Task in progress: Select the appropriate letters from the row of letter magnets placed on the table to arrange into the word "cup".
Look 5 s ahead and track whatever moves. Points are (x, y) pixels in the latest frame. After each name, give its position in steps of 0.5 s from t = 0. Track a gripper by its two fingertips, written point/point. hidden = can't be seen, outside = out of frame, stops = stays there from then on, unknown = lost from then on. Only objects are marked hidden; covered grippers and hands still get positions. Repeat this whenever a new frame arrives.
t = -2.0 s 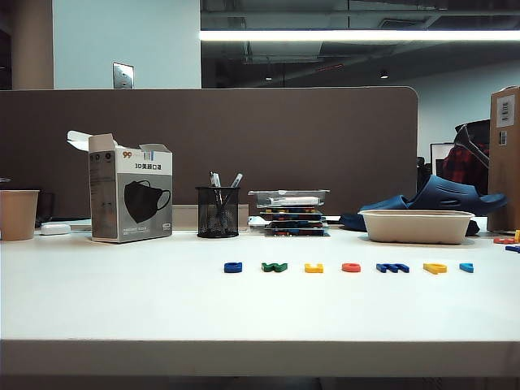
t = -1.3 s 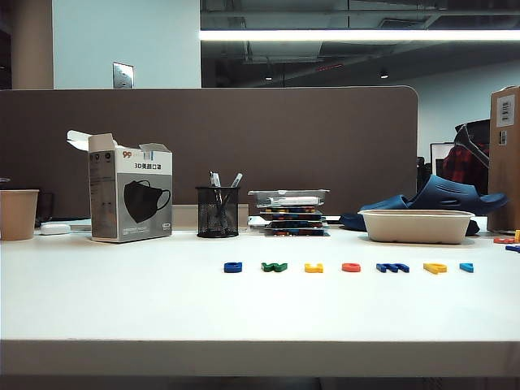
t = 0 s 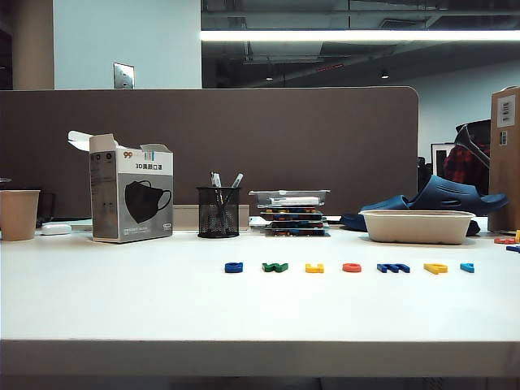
robot's right gripper: outside outside outside outside outside outside outside outside outside (367, 114)/(381, 118) (354, 188)/(379, 191)

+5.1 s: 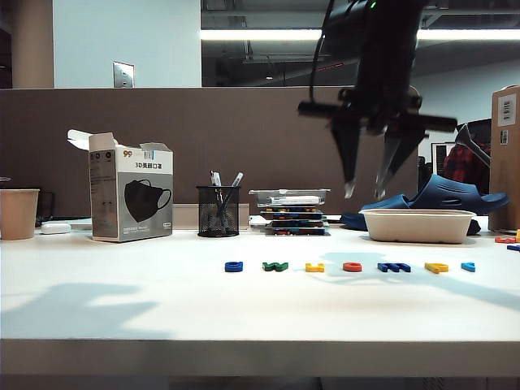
robot's right gripper: (351, 195)/(379, 198) (333, 224)/(375, 227) (327, 246)/(370, 249) (324, 258)/(367, 261) (326, 265)/(367, 267) (327, 265)/(367, 268) (330, 267)/(367, 268) (336, 267)/(367, 268) (338, 267)/(364, 268) (340, 267)/(360, 267) (342, 267)/(358, 267)

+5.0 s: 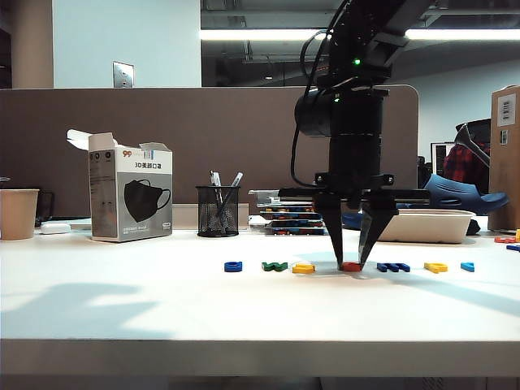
red letter o magnet: (351, 267) (351, 267) (350, 252) (346, 217) (336, 169) (281, 186) (255, 242) (256, 292) (253, 292) (247, 292) (245, 292)
robot's right gripper: (342, 267)/(358, 267) (343, 266)/(357, 267) (342, 261)/(357, 261) (341, 221)/(355, 222) (328, 166)/(343, 168) (271, 180)/(288, 182) (245, 248)/(263, 249) (245, 291)/(263, 292) (245, 291)/(263, 292) (233, 290)/(272, 292) (227, 289)/(274, 291)

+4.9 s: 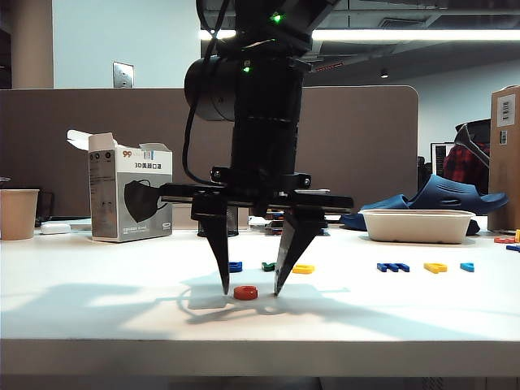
robot's right gripper: (228, 290)/(275, 291) (209, 285)/(275, 290) (232, 231)/(292, 241) (282, 157)/(335, 168) (305, 95)/(348, 101) (301, 89)/(326, 93) (298, 143)/(314, 144) (311, 158)/(325, 164) (311, 204)/(323, 208) (307, 221)/(318, 223) (294, 240)/(306, 241)

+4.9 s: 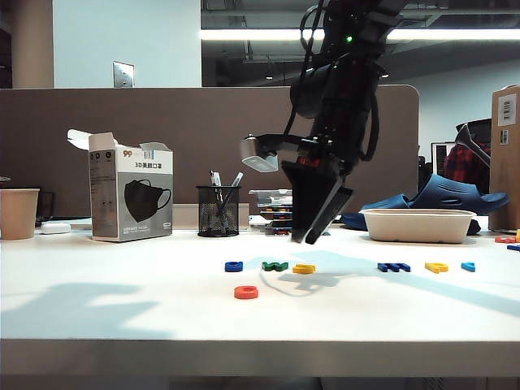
robot's right gripper: (295, 240)/(308, 241) (293, 253)/(306, 253) (297, 269)/(309, 267) (297, 268)/(309, 267) (299, 269)/(308, 268) (303, 270)/(311, 269) (304, 270)/(313, 269) (296, 268)/(309, 269) (290, 269)/(304, 269) stops

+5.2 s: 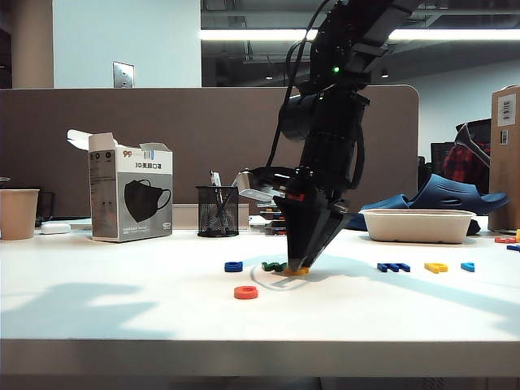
yellow letter u magnet: (297, 271) (292, 249) (298, 220) (307, 183) (344, 187) (310, 227) (298, 265) (295, 268) (298, 282) (299, 291) (299, 294)
robot's right gripper: (293, 269)/(301, 269) (282, 242)/(291, 242) (289, 233)/(302, 236) (300, 184)/(315, 187) (333, 183)/(350, 185) (302, 221)/(321, 223) (286, 261)/(306, 262) (283, 261)/(303, 263) (300, 277)/(321, 278) (286, 282)/(307, 283) (288, 289)/(309, 291)

